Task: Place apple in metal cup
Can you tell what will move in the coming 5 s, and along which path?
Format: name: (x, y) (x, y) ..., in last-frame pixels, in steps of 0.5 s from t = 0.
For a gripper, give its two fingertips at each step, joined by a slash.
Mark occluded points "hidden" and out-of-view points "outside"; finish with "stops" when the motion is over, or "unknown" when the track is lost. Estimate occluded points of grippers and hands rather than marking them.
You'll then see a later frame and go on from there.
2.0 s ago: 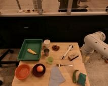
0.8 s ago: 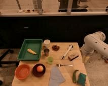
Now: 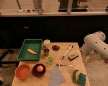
robot's right gripper: (84, 63)/(80, 50) (84, 63)/(80, 50) (84, 62)/(80, 50) (83, 64)/(80, 52) (81, 66)/(76, 53) (77, 69)/(72, 56) (75, 71)/(69, 58) (75, 71)/(70, 58) (72, 74)/(67, 61) (70, 78)/(64, 64) (64, 81)/(60, 67)

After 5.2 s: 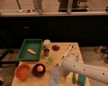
robot's right gripper: (62, 82)/(57, 68) (60, 83)/(55, 69) (60, 83)/(55, 69) (52, 85)/(48, 70) (46, 84)/(44, 69) (44, 83)/(42, 68) (42, 82)/(40, 67) (41, 82)/(39, 68) (40, 81)/(38, 67) (37, 79)/(35, 68) (36, 78)/(35, 67)

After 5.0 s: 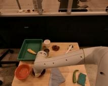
red-yellow apple: hidden hidden hidden hidden (40, 69) (40, 70) (41, 70) (42, 70) (42, 69) (42, 68) (42, 66)
robot's right gripper: (36, 78)/(35, 67) (36, 76)/(35, 66) (37, 75)/(35, 65) (38, 74)/(37, 64) (39, 74)/(38, 65) (40, 71)/(40, 68) (41, 70)/(41, 69) (41, 69)/(41, 69) (41, 68)/(41, 68) (42, 68)/(42, 67) (43, 66)/(42, 65)

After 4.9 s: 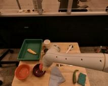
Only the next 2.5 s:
red-yellow apple: (42, 67) (42, 62) (43, 57) (44, 53) (45, 51) (45, 50)
robot's right gripper: (43, 66)/(43, 65) (42, 62)/(42, 61) (43, 56)/(43, 55) (43, 53)/(43, 52) (44, 50)/(44, 50) (45, 50)/(45, 49)

